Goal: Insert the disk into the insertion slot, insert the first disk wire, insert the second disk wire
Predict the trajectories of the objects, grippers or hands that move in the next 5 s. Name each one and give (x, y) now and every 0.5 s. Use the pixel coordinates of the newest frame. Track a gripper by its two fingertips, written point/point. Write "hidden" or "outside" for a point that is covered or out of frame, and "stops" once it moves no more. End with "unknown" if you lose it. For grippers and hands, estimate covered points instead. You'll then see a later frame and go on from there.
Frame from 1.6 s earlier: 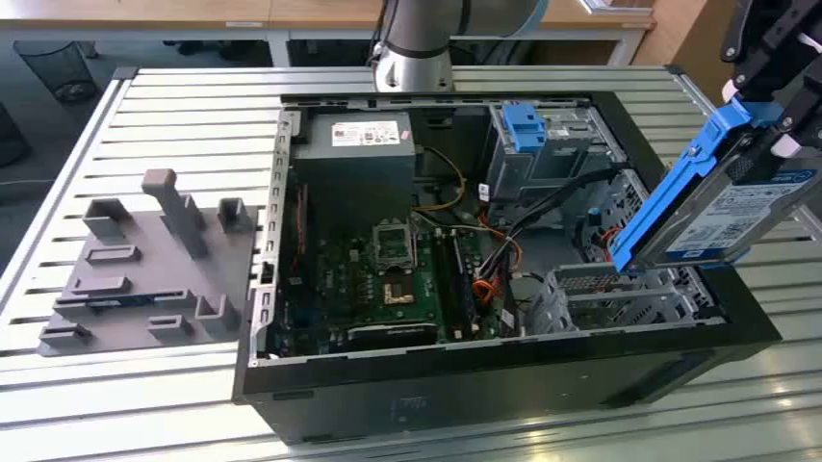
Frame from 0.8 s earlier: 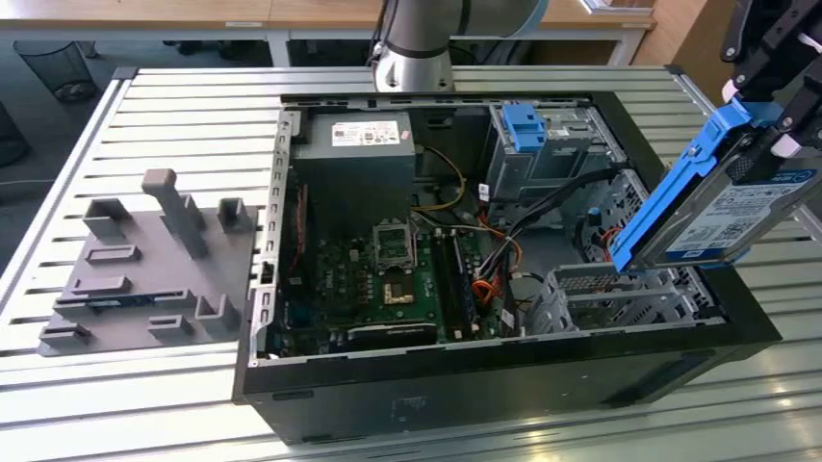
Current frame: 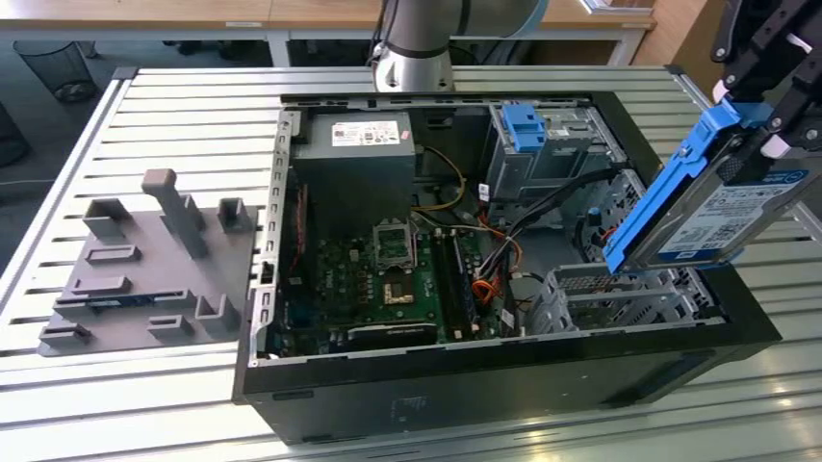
hard disk in blue caddy: (724, 198) (718, 200) (710, 203) (701, 207) (694, 210) (685, 214) (680, 217) (674, 221) (670, 222) stops
gripper: (703, 143)/(727, 173) (698, 145)/(721, 174) (689, 150)/(711, 179) (679, 155)/(700, 184) (670, 159)/(690, 188) (661, 163)/(681, 192) (655, 168)/(674, 197) (651, 171)/(669, 200) (647, 174)/(665, 202) stops

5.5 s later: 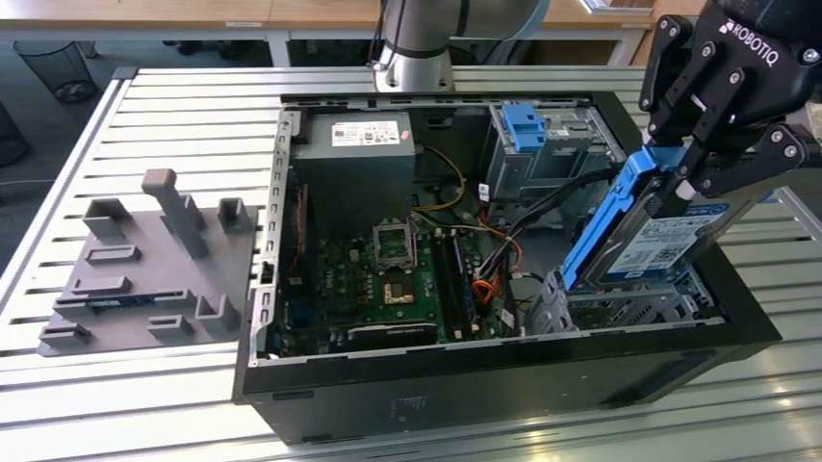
hard disk in blue caddy: (664, 227) (662, 228) (659, 229) (657, 230) (656, 232) (655, 233) (653, 235) (652, 237) (651, 239) stops
gripper: (642, 180)/(659, 209) (639, 182)/(656, 210) (637, 183)/(653, 211) (635, 184)/(651, 212) (633, 186)/(649, 214) (632, 189)/(647, 216) (630, 191)/(646, 218) (629, 193)/(645, 220) (628, 195)/(643, 222) stops

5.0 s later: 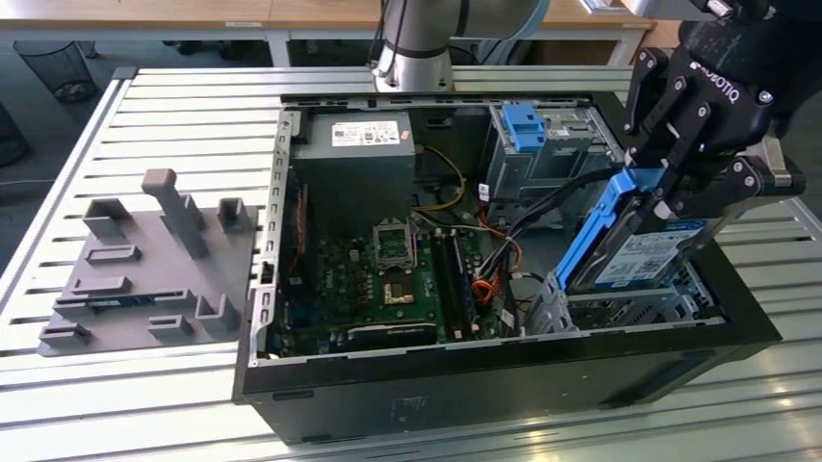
hard disk in blue caddy: (647, 243) (646, 244) (644, 246) (644, 247) (643, 249) (642, 250) (641, 252) stops
gripper: (626, 198)/(641, 226) (624, 200)/(639, 227) (623, 202)/(638, 229) (622, 203)/(637, 231) (621, 205)/(636, 232) (620, 207)/(635, 234) (619, 208)/(634, 235) (618, 210)/(633, 237) stops

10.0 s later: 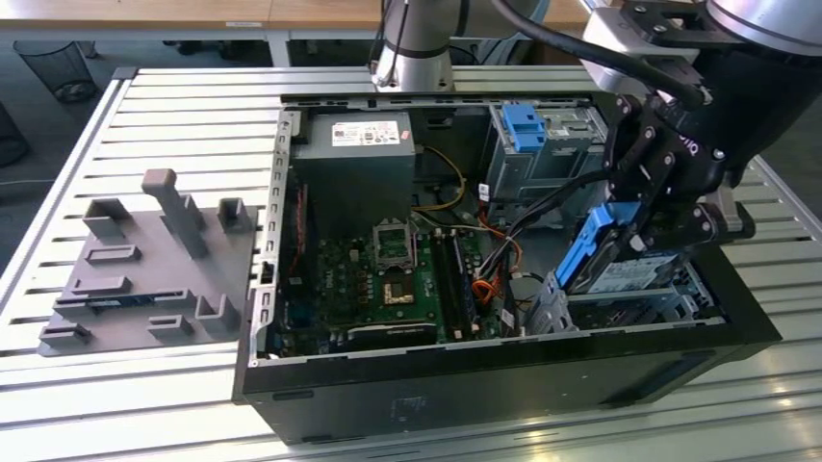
hard disk in blue caddy: (628, 268) (627, 269) (626, 270) (625, 271) (625, 271) (624, 272) (623, 274) (622, 276) (621, 277) stops
gripper: (607, 228)/(620, 254) (607, 229)/(619, 255) (606, 230)/(619, 256) (606, 231)/(618, 257) (605, 231)/(618, 258) (605, 232)/(617, 258) (604, 234)/(616, 260) (602, 236)/(615, 262) (601, 238)/(613, 264) stops

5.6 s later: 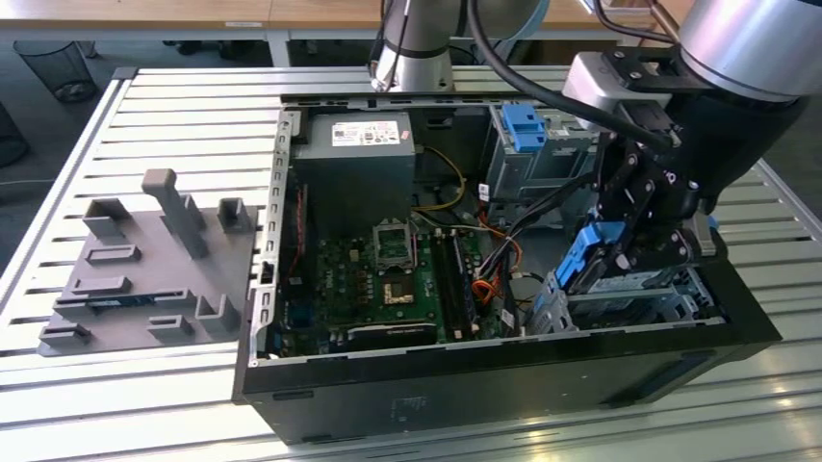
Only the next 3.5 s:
hard disk in blue caddy: (616, 284) (615, 285) (614, 286) (612, 288) (610, 291) (604, 303) (597, 314) (597, 314)
gripper: (596, 245)/(608, 271) (595, 247)/(607, 273) (594, 249)/(605, 275) (592, 251)/(604, 277) (591, 253)/(602, 279) (590, 255)/(601, 281) (588, 253)/(602, 285) (589, 261)/(597, 280)

